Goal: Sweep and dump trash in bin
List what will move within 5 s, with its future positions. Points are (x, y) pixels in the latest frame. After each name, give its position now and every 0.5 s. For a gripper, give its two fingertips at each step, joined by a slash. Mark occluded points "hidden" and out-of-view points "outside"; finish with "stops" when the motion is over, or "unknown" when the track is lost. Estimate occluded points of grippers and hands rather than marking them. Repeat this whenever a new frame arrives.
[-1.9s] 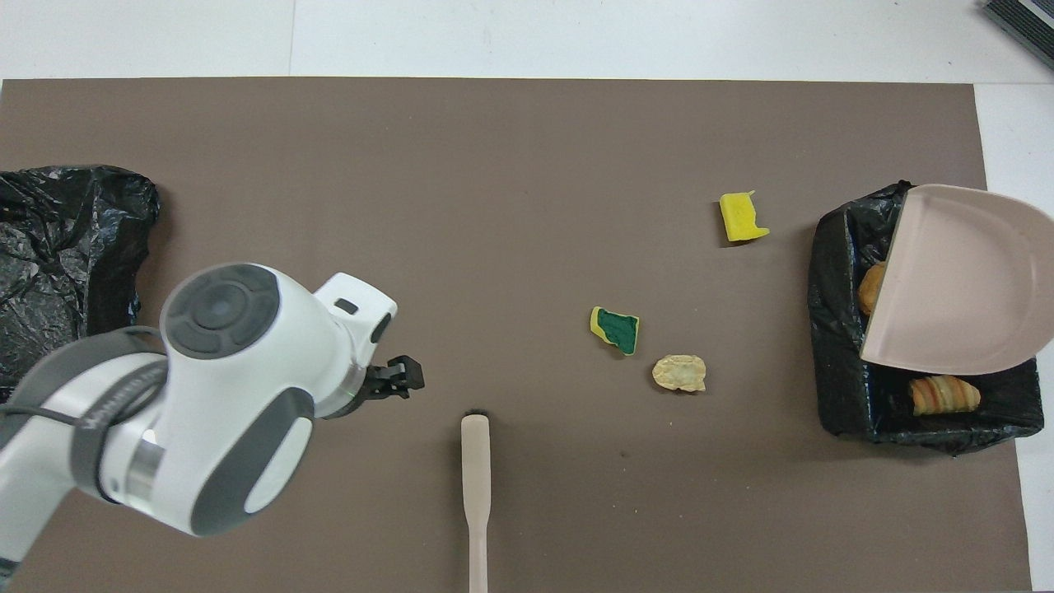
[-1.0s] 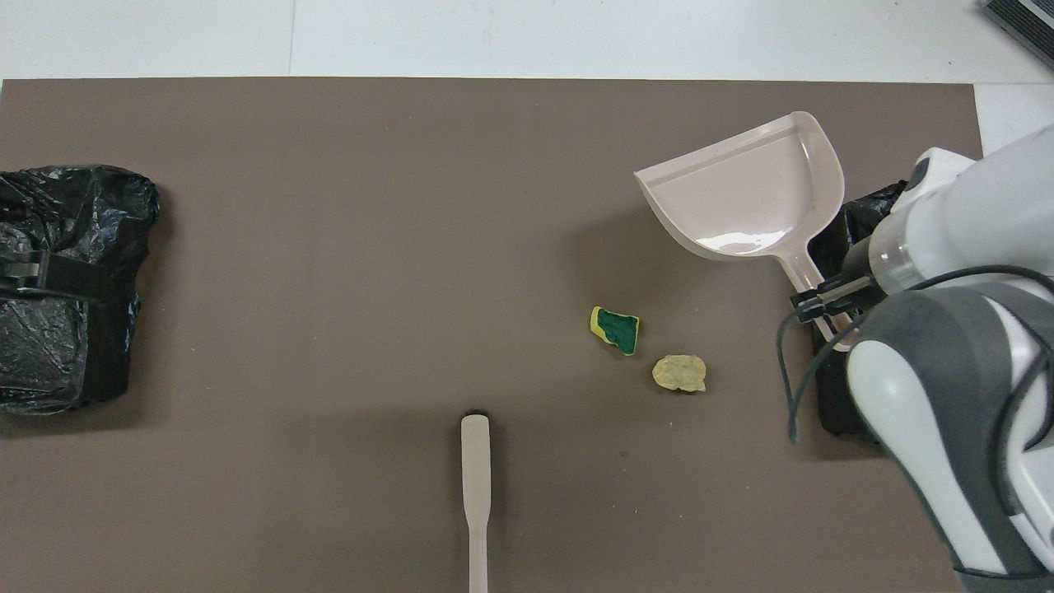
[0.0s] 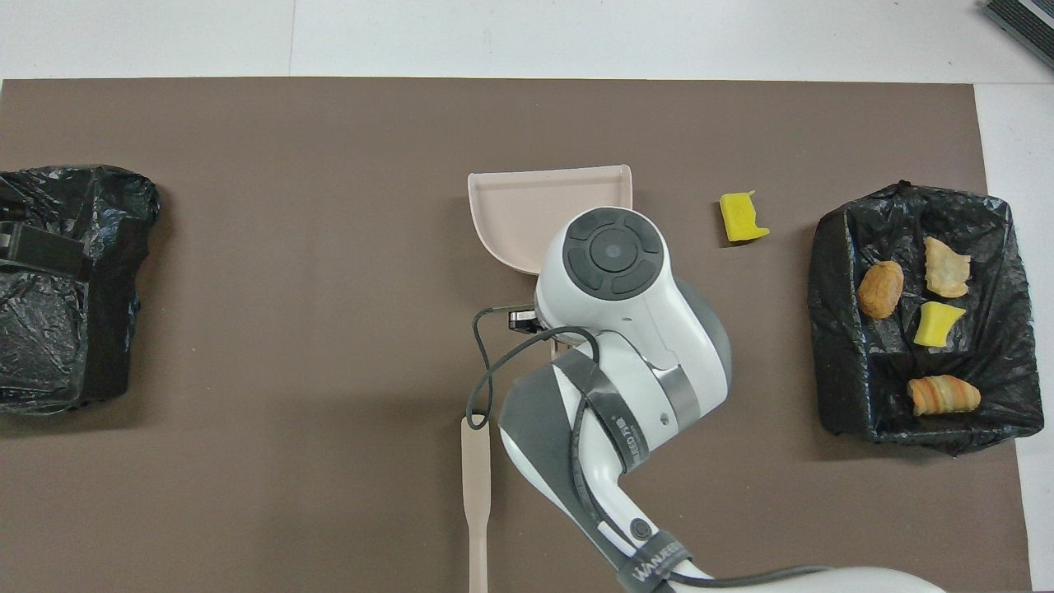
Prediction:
beige dustpan: (552, 236) (525, 236) (492, 242) stops
beige hand brush: (476, 506) (476, 506) (476, 506) (476, 506) (476, 506) (476, 506) (476, 506) (476, 506) (491, 508) (539, 493) (589, 461)
robot's left gripper: (73, 267)/outside (81, 279)/outside (76, 282)/outside (71, 283)/outside (63, 285)/outside (178, 273)/(84, 273) (319, 281)/(239, 278) (419, 287)/(347, 288) (486, 302)/(420, 306) (507, 304)/(445, 310) (510, 310)/(454, 315)
robot's right gripper: (577, 324)/(554, 325) (503, 318)/(481, 317) (507, 319)/(460, 316) (556, 371)/(486, 368) (550, 471)/(480, 475) (536, 533)/(468, 537) (522, 549)/(459, 553) (518, 552)/(462, 555) (505, 559)/(488, 561) (551, 550)/(532, 549) (617, 485)/(598, 483)

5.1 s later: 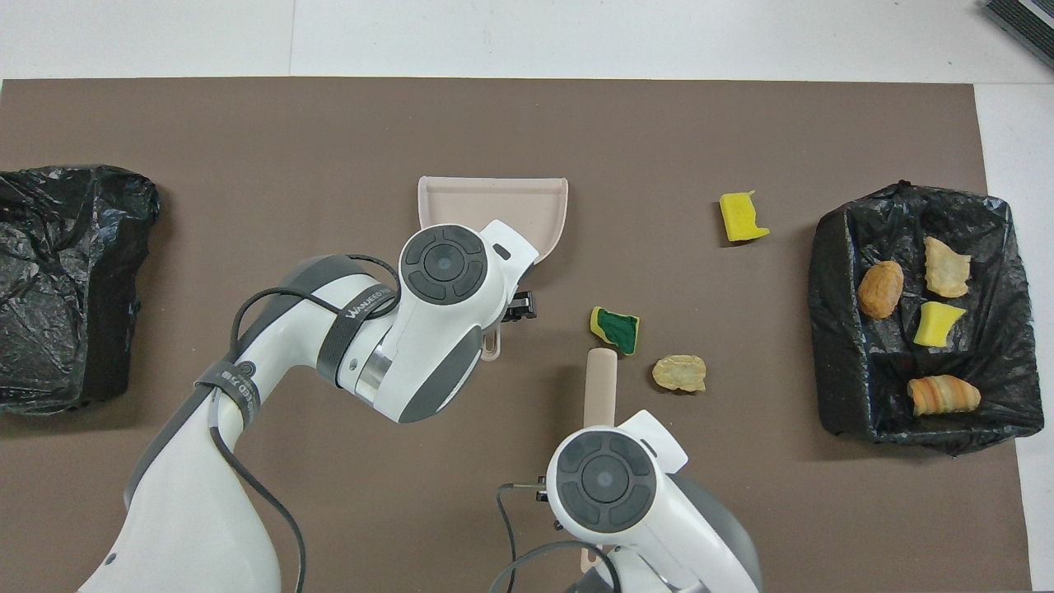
beige dustpan: (492, 242) (483, 244) (451, 237) (422, 250) (402, 296) (397, 337) (402, 335) (403, 333) (396, 332) stops
beige hand brush: (596, 453) (656, 380) (744, 296) (771, 252) (706, 272) (639, 304) (649, 312) (715, 310) (741, 360) (727, 402) (653, 389)
yellow sponge piece: (743, 217) (743, 217) (743, 217) (720, 224) (660, 246) (580, 286) (581, 301) (651, 298) (691, 323) (694, 341) (631, 325)
green and yellow sponge piece: (616, 329) (616, 329) (616, 329) (616, 329) (616, 329) (608, 336) (603, 339) (603, 339) (603, 339) (603, 339) (586, 334)
small pastry piece: (680, 374) hidden hidden (680, 374) (680, 374) hidden (680, 374) (680, 374) (679, 377) (667, 379) (615, 376)
robot's left gripper: (503, 311)/(462, 315) (494, 314)/(473, 313) (428, 303)/(407, 294) (332, 310)/(316, 292) (298, 338)/(290, 316) (294, 362)/(291, 340) (306, 352)/(303, 330) (305, 354)/(302, 333) (293, 355)/(290, 335) stops
robot's right gripper: (635, 463)/(617, 461) (726, 357)/(708, 359) (822, 284)/(804, 289) (800, 269)/(784, 276) (718, 300)/(703, 308) (655, 331)/(642, 340) (683, 336)/(668, 345) (784, 369)/(768, 374) (789, 438)/(773, 441) (735, 440)/(718, 439) (671, 425)/(654, 423)

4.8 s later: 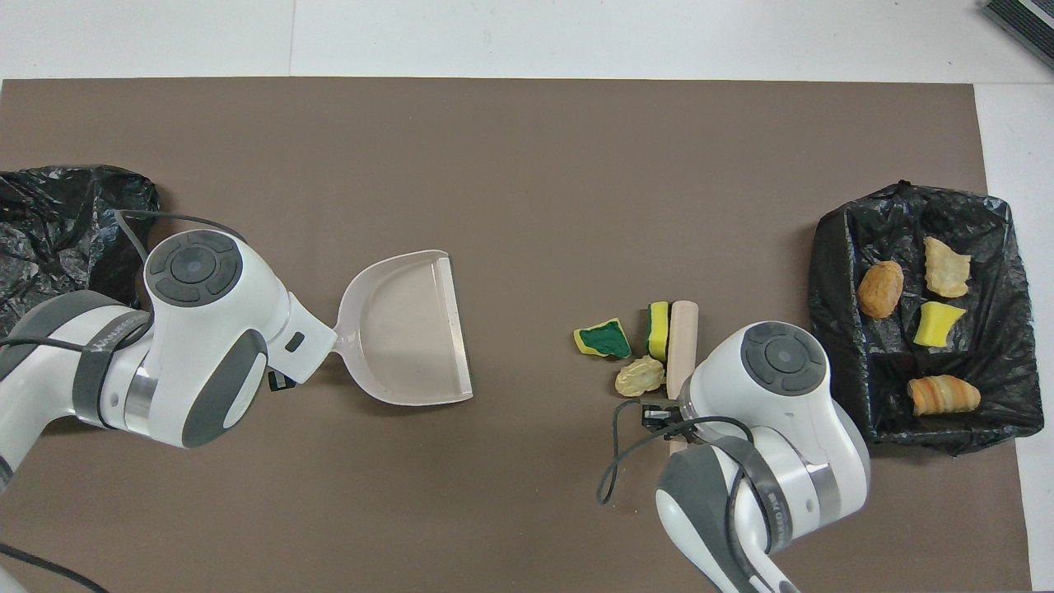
beige dustpan: (389, 331) (389, 331) (389, 331) (389, 331) (389, 331) (372, 334) (350, 338) (342, 337) (329, 336) stops
beige hand brush: (680, 394) (593, 382) (511, 384) (453, 390) (460, 394) (502, 416) (540, 457) (514, 478) (487, 458) (429, 440) (390, 431)
yellow sponge piece: (659, 329) (570, 320) (485, 322) (421, 329) (426, 333) (411, 336) (388, 338) (380, 337) (367, 336) (366, 336) (354, 340)
green and yellow sponge piece: (603, 339) (539, 328) (457, 335) (397, 343) (397, 344) (378, 346) (354, 348) (346, 346) (331, 344) (330, 342) (316, 339)
small pastry piece: (641, 377) (556, 378) (499, 389) hidden (436, 389) (436, 383) (438, 377) (434, 378) (419, 372) (402, 369) (368, 366)
robot's left gripper: (291, 355)/(288, 334) (291, 355)/(288, 334) (291, 355)/(288, 334) (291, 354)/(288, 334) (291, 354)/(288, 333) (264, 333)/(265, 311) (247, 330)/(250, 309) (236, 329)/(240, 308) (223, 328)/(226, 307) stops
robot's right gripper: (690, 432)/(673, 430) (602, 417)/(585, 416) (510, 428)/(493, 428) (453, 426)/(435, 425) (462, 436)/(443, 434) (558, 452)/(538, 452) (556, 508)/(536, 510) (535, 528)/(517, 530) (508, 495)/(491, 495) (441, 480)/(423, 479) (365, 456)/(347, 451)

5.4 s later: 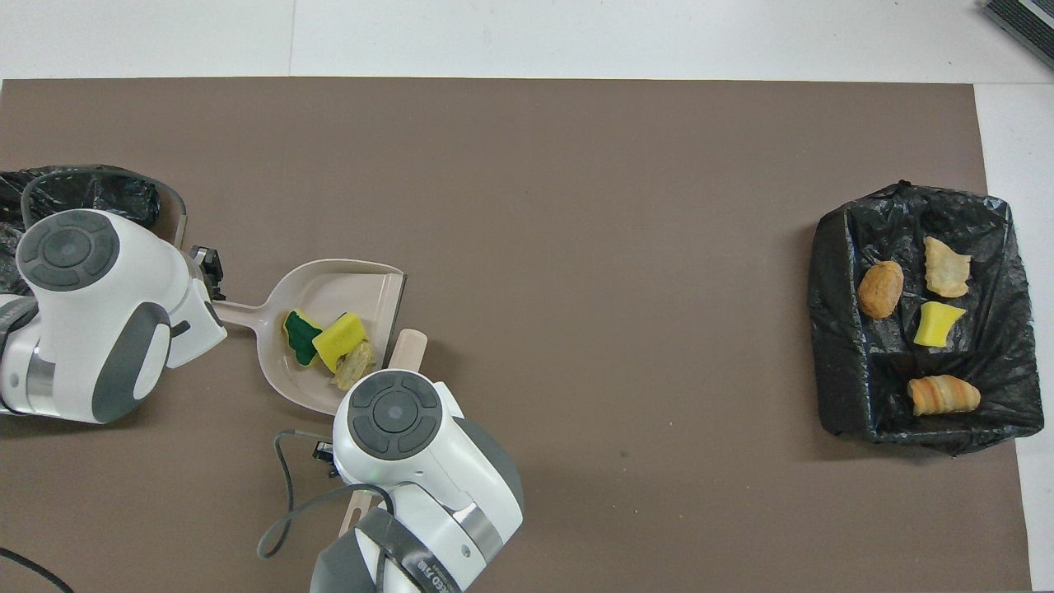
beige dustpan: (318, 329) (269, 333) (179, 305) (61, 276) (13, 258) (3, 255) hidden hidden hidden hidden (7, 249)
beige hand brush: (379, 435) (432, 479) (488, 532) (497, 534) stops
yellow sponge piece: (339, 339) (291, 339) (205, 310) (81, 283) (11, 264) (0, 260) hidden hidden hidden (13, 282) hidden
green and yellow sponge piece: (301, 336) (254, 339) (169, 315) (42, 295) hidden hidden hidden hidden hidden hidden hidden
small pastry piece: (356, 366) (309, 367) (229, 338) (118, 310) (31, 291) (18, 287) (48, 290) stops
robot's left gripper: (208, 316)/(213, 295) (155, 319)/(161, 298) (57, 309)/(61, 285) outside outside outside outside outside outside outside outside
robot's right gripper: (383, 473)/(365, 468) (443, 516)/(425, 514) (500, 571)/(482, 572) (516, 583)/(495, 584) (530, 559)/(463, 561) (562, 474)/(489, 485) (661, 390)/(583, 402) (828, 308)/(745, 329) (986, 269)/(892, 283) (1051, 272)/(954, 281) (1048, 273)/(951, 282)

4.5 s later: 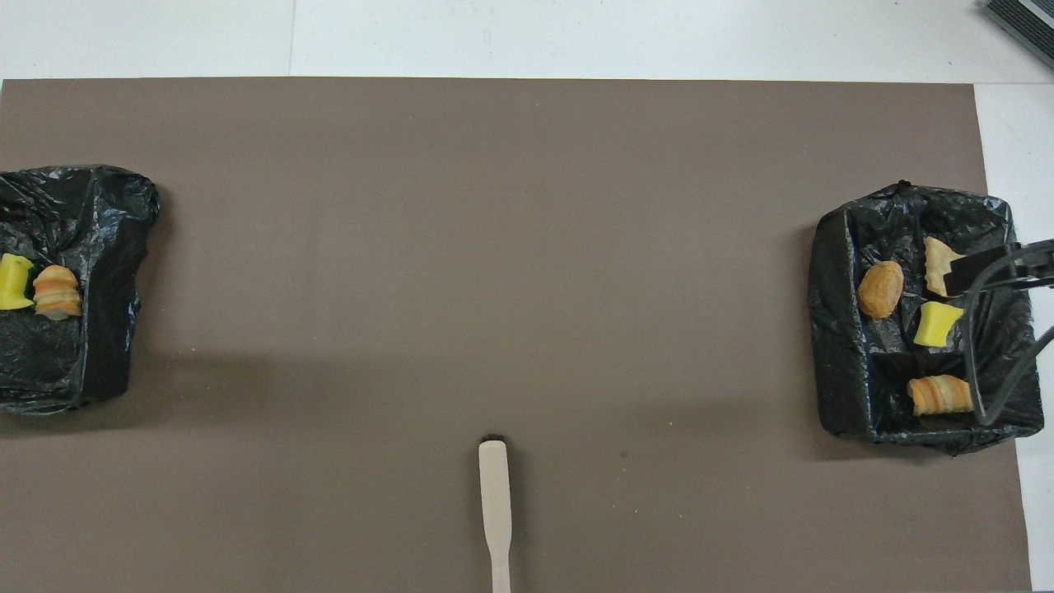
beige dustpan: hidden (7, 249) (48, 236) (233, 235) (370, 232) (457, 228) (487, 230) (503, 231) (509, 224) stops
robot's left gripper: outside outside outside (155, 306)/(134, 289) (342, 313)/(320, 304) (460, 311)/(438, 309) (495, 312)/(474, 310) (511, 305)/(490, 305) (521, 294)/(481, 293) (511, 268)/(447, 270) (417, 247)/(348, 243)

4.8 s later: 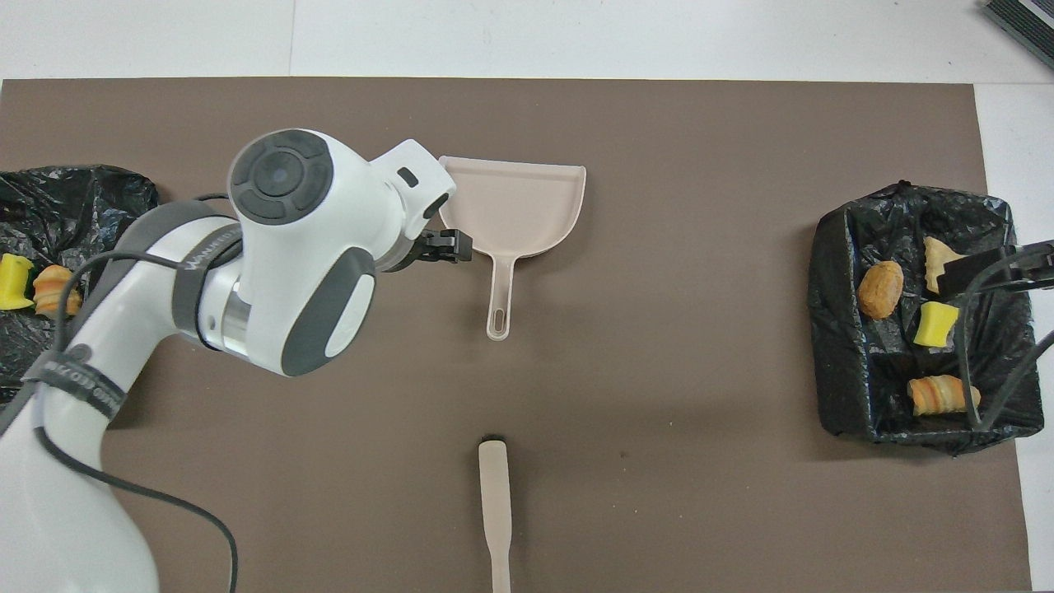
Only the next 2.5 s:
robot's left gripper: (452, 250)/(386, 249) (313, 255)/(236, 249) (176, 317)/(87, 314) (91, 334)/outside (68, 302)/outside (59, 285)/outside

